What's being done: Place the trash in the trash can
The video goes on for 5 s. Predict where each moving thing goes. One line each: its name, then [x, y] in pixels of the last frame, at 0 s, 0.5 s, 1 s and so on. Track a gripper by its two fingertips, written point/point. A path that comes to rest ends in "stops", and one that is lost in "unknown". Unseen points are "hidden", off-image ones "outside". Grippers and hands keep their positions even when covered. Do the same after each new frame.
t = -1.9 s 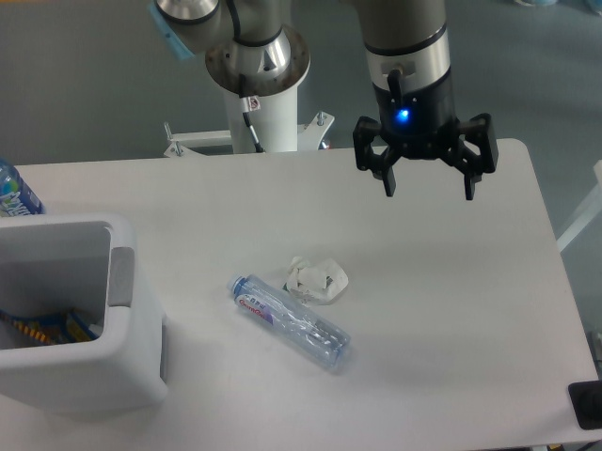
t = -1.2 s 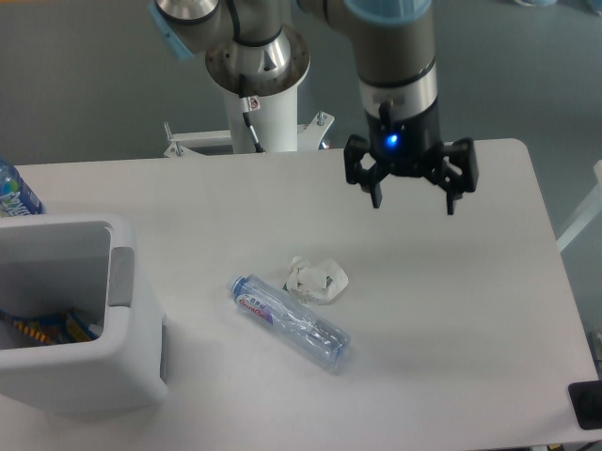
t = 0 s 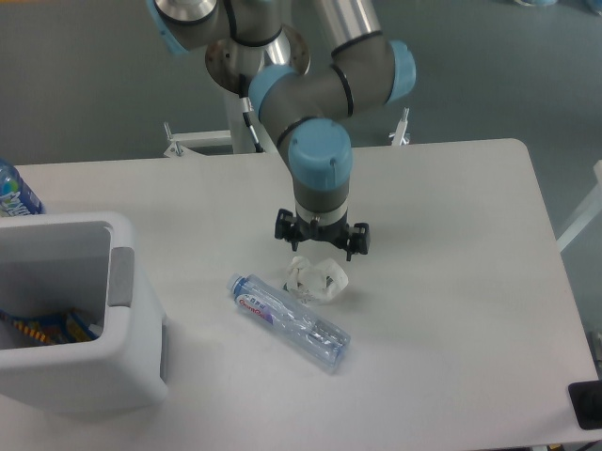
crumpled white wrapper: [316, 280] [316, 281] [315, 282] [323, 286] [340, 243] [377, 236] [367, 239] [251, 261] [124, 277] [70, 303] [73, 318]
gripper: [348, 255]/[298, 245] [335, 274]/[286, 267] [324, 278]/[299, 275] [314, 271]/[314, 271] [332, 222]/[332, 222] [369, 209]/[369, 209] [353, 212]/[353, 212] [223, 237]/[223, 237] [98, 251]/[98, 251] [71, 263]/[15, 245] [78, 259]/outside

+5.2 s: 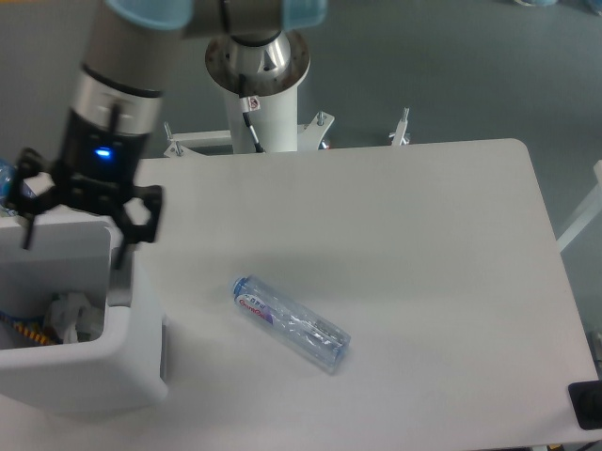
gripper: [112, 263]/[32, 244] [293, 284]/[232, 301] [379, 305]/[335, 337] [399, 315]/[361, 352] [391, 330]/[357, 367] [366, 340]/[331, 376] [354, 338]/[318, 373] [351, 334]/[316, 369] [352, 335]/[322, 365] [347, 340]/[326, 361] [346, 340]/[327, 358]

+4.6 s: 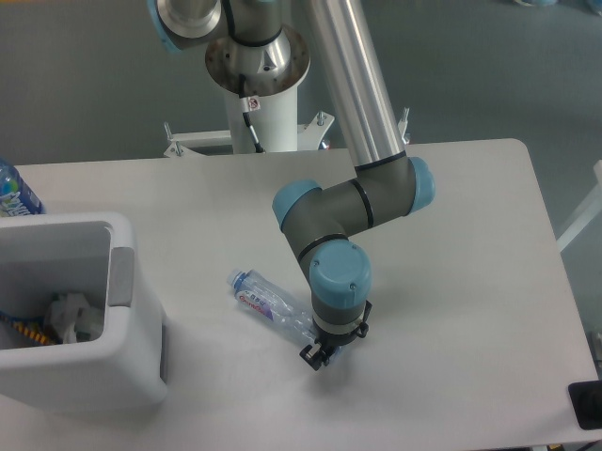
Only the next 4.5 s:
clear plastic bottle: [290, 316] [296, 312] [318, 295] [339, 268] [263, 260] [162, 279] [90, 300] [53, 299] [47, 297] [45, 296]
gripper: [345, 340]/[326, 359] [347, 339]/[328, 357] [394, 334]/[371, 355] [440, 285]/[413, 302] [358, 286]/[320, 298] [228, 323]/[181, 331] [136, 357]/[84, 358] [116, 342]/[24, 337] [166, 325]/[71, 320] [346, 277]/[255, 288]

